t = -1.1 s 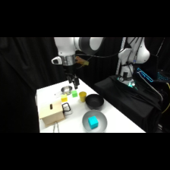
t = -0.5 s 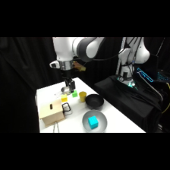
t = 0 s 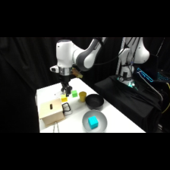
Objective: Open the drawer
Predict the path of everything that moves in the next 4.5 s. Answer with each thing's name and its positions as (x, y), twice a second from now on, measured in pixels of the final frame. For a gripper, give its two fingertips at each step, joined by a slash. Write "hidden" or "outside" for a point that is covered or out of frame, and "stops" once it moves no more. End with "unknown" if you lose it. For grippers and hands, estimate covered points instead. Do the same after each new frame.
wooden drawer with red front and black handle: (57, 111) (57, 111) (57, 111) (57, 111) (57, 111) (57, 111) (59, 111) (64, 109) (69, 108) (72, 107)
gripper: (64, 89)/(67, 96) (65, 94)/(68, 101) (65, 99)/(68, 106) (64, 99)/(66, 106) (64, 100)/(66, 107) (65, 101)/(67, 108) (66, 102)/(68, 108) (71, 102)/(74, 108) (78, 99)/(81, 105) (80, 98)/(84, 103)

